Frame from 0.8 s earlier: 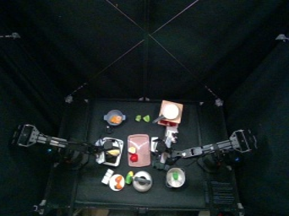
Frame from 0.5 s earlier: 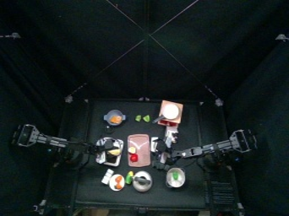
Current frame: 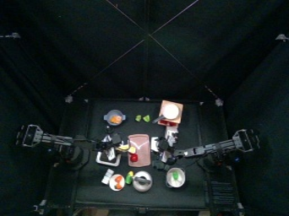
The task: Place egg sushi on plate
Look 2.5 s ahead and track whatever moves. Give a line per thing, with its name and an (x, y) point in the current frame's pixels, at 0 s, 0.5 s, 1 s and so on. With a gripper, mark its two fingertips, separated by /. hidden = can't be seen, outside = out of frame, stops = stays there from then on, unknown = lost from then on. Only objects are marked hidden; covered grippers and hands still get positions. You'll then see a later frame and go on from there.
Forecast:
yellow egg sushi: (124, 147) (130, 145) (136, 143) (139, 142) (141, 143) (141, 145)
robot's left gripper: (122, 145)/(123, 154) (127, 140)/(131, 147) (135, 141)/(142, 146) (141, 147)/(149, 149) (140, 149)/(148, 150) (140, 150)/(148, 150)
robot's right gripper: (152, 152)/(155, 142) (158, 150)/(161, 140) (166, 152)/(169, 142) stops

